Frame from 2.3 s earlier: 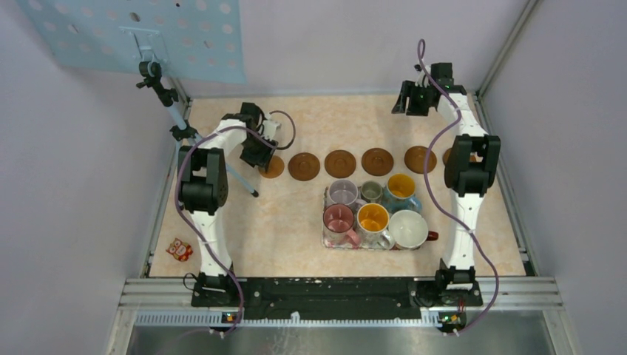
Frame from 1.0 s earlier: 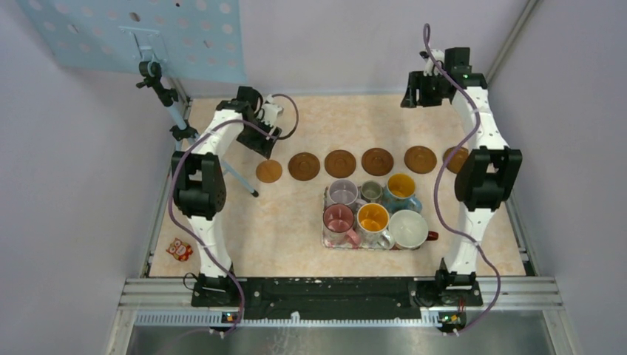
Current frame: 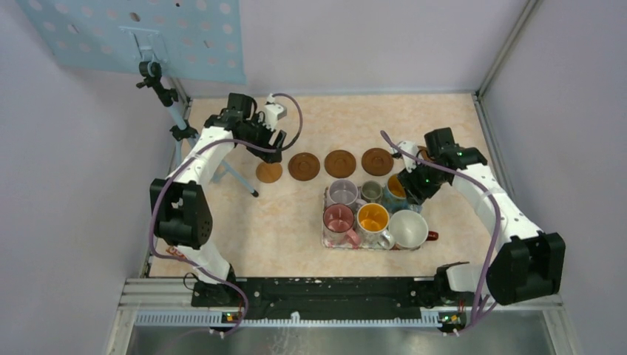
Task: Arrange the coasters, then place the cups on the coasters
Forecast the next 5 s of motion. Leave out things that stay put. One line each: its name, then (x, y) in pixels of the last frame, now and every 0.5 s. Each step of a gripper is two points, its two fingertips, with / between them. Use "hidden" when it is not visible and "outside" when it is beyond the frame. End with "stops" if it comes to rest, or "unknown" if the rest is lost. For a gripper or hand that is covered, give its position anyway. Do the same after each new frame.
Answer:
blue mug with yellow inside: (401, 193) (400, 192) (399, 190) (405, 186) (430, 156) (450, 148) (460, 147) (471, 146) stops
robot's right gripper: (409, 201)/(417, 193) (410, 207)/(417, 201) (411, 206)/(415, 203) (416, 199)/(420, 195) (434, 172)/(439, 171) (471, 161)/(477, 164) (469, 153)/(474, 156) (466, 154)/(471, 156) (463, 156)/(468, 158) (461, 159)/(466, 161) (459, 158)/(468, 163)

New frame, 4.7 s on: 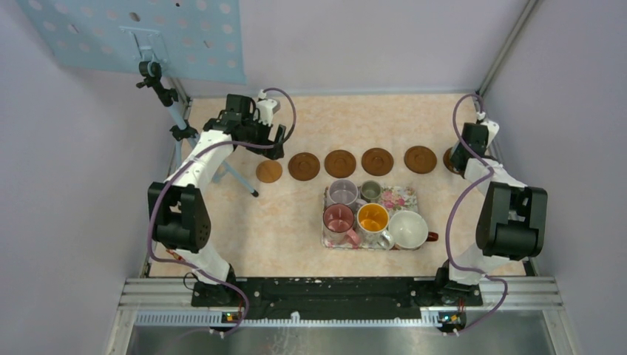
wide red cup with white inside: (409, 230) (409, 230) (409, 230) (409, 230) (409, 230) (409, 230) (408, 227) (407, 218) (407, 209) (421, 174) (435, 149)
robot's right gripper: (461, 159)/(466, 162) (457, 156)/(471, 163) (454, 147)/(478, 157) (428, 165)/(447, 155) (425, 230)/(429, 209) (430, 248)/(431, 228) (426, 242)/(427, 228) (427, 235)/(428, 231) (428, 221)/(430, 217) (431, 178)/(434, 177) (435, 172)/(439, 172)

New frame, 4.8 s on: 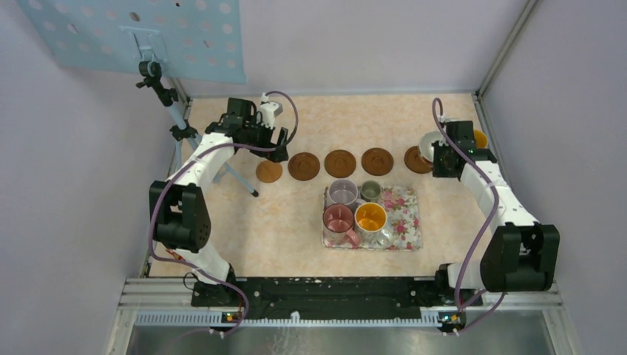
robot's right gripper: (437, 172)/(440, 172) (432, 170)/(435, 170) (428, 173)/(432, 173) (426, 169)/(430, 169) (423, 170)/(427, 171) (423, 171)/(426, 172) (422, 172)/(425, 173) (421, 172)/(425, 173) (418, 167)/(427, 171) (416, 163)/(434, 167) (398, 191)/(412, 176)

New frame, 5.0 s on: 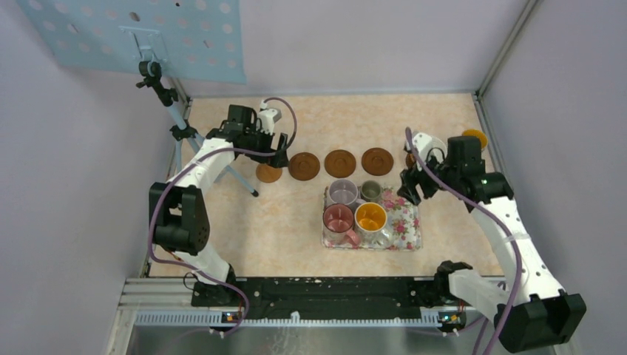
white mug with orange inside: (371, 223) (371, 223) (371, 222) (371, 222) (372, 221) (375, 218) (374, 169) (390, 129) (387, 141) (383, 146) (381, 149)
robot's right gripper: (398, 192)/(412, 177) (390, 236)/(394, 215) (389, 231)/(392, 220) (387, 229)/(391, 217) (390, 228)/(391, 223) (397, 231)/(398, 225) (383, 173)/(386, 169) (393, 141)/(398, 140) (386, 149)/(391, 150) (378, 156)/(383, 158) (378, 158)/(383, 159)

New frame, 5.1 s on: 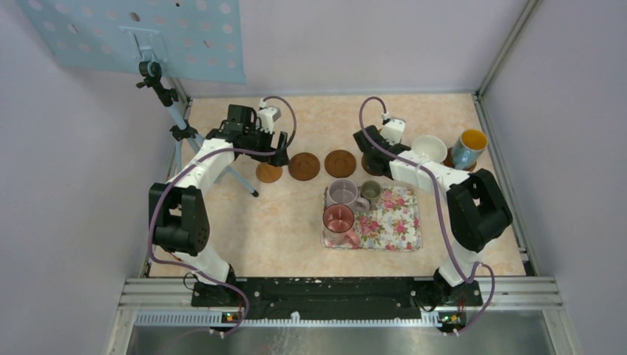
robot's left gripper: (268, 155)/(289, 162) (268, 158)/(288, 165) (268, 159)/(288, 165) (268, 159)/(289, 165) (268, 159)/(288, 166) (268, 159)/(289, 166) (268, 162)/(288, 169) (268, 167)/(288, 173) stops
robot's right gripper: (379, 158)/(383, 160) (377, 160)/(381, 162) (367, 161)/(382, 168) (363, 162)/(378, 168) (359, 162)/(374, 169) (362, 153)/(389, 155) (356, 200)/(366, 188) (350, 231)/(357, 212) (349, 238)/(360, 220) (352, 230)/(361, 219) (353, 233)/(359, 223)

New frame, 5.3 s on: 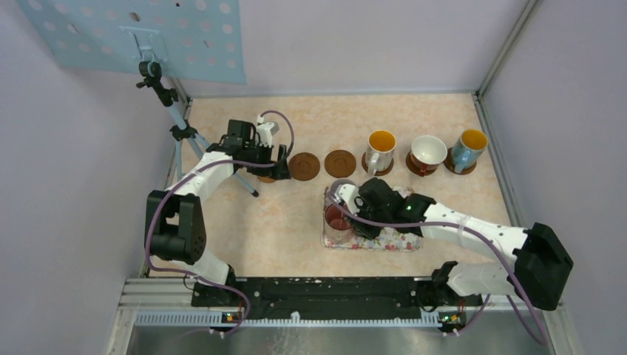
pink mug: (339, 224) (339, 223) (328, 158) (340, 145) (341, 147) stops
robot's left gripper: (271, 172)/(291, 176) (271, 171)/(291, 176) (271, 165)/(291, 170) (272, 160)/(292, 164) (271, 158)/(291, 161) stops
robot's right gripper: (356, 232)/(358, 227) (355, 229)/(356, 224) (339, 171)/(343, 167) (345, 159)/(350, 159) (340, 155)/(345, 157) (337, 155)/(342, 157) (337, 158)/(342, 159) (337, 158)/(342, 160) (337, 160)/(342, 162) (332, 157)/(346, 163) (321, 157)/(344, 166)

